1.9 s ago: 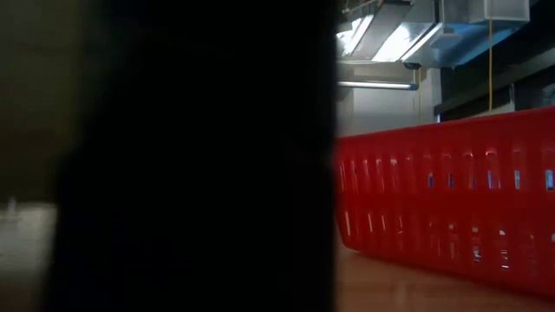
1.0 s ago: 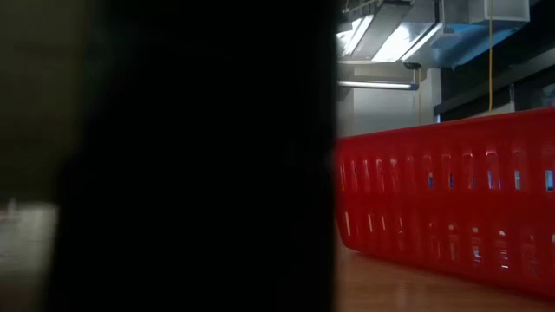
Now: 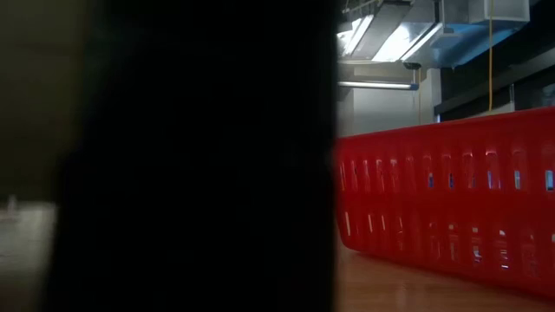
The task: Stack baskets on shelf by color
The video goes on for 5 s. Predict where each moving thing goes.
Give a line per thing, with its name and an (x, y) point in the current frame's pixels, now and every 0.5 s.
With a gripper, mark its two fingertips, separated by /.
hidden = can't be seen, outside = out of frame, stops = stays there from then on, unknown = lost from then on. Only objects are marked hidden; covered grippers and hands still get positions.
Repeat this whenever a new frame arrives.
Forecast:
black robot gripper: outside outside outside outside outside outside outside outside outside (317, 156)/(334, 159) (319, 179)/(334, 181)

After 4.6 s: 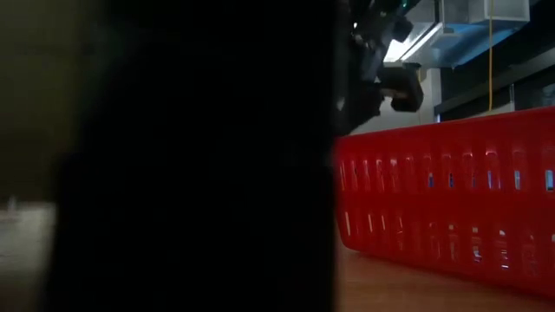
black robot gripper: (317, 156)/(334, 159) (320, 185)/(334, 187) (303, 166)/(317, 169) (289, 127)/(302, 130) (287, 75)/(300, 78) (286, 62)/(299, 65) (286, 59)/(299, 63) (286, 60)/(299, 64) (283, 61)/(299, 64) outside outside

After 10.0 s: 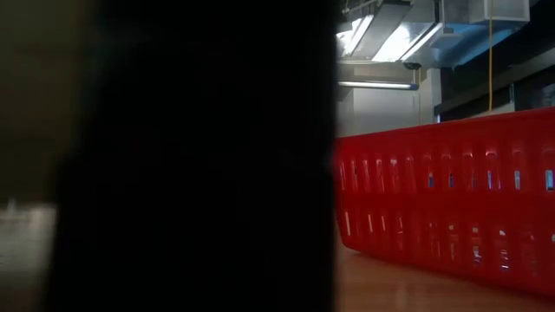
black robot gripper: outside outside (293, 114)/(310, 119) (303, 135)/(316, 139) (300, 119)/(313, 123) (269, 82)/(282, 86) outside outside outside outside outside

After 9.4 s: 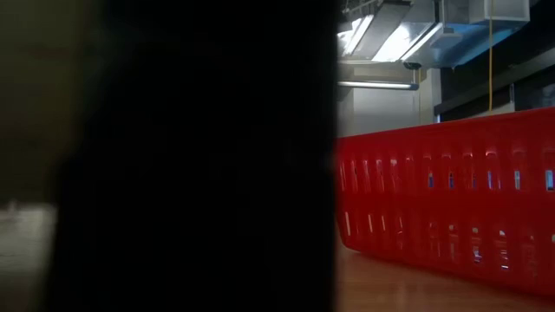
black robot gripper: outside outside outside outside outside (393, 26)/(418, 27) (395, 62)/(411, 67) (366, 127)/(384, 132) (336, 187)/(356, 190) (337, 191)/(348, 193) (338, 142)/(346, 143)

